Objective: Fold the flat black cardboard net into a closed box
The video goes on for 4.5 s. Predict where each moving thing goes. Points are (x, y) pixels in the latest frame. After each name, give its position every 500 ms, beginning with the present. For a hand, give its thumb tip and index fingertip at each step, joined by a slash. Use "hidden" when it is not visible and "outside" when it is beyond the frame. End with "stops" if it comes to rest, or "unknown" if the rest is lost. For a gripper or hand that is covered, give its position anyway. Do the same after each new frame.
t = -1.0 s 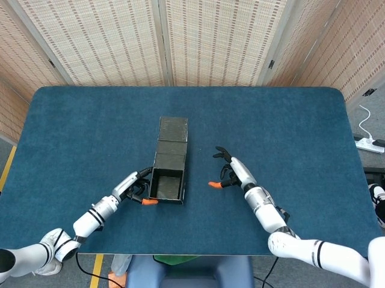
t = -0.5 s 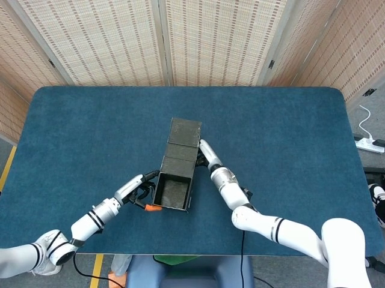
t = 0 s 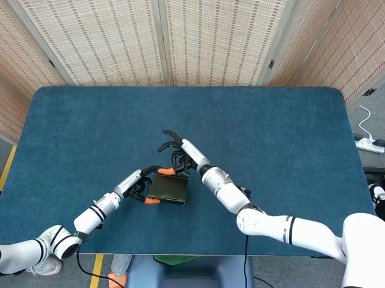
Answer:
left robot hand: (159, 201)/(161, 167) (156, 197)/(156, 164) (155, 198)/(155, 165) (155, 205)/(158, 170) (139, 200)/(147, 163) (130, 195)/(138, 157) (128, 194)/(135, 155) (120, 190)/(125, 151) (93, 183)/(91, 144) (61, 194)/(51, 155)
right robot hand: (158, 171)/(158, 151) (166, 188)/(158, 158) (172, 198)/(158, 162) (175, 199)/(159, 163) (179, 200)/(160, 170) (178, 199)/(163, 182) (177, 197)/(166, 186) (189, 191)/(177, 176) (239, 177)/(231, 149) (308, 187)/(313, 153)

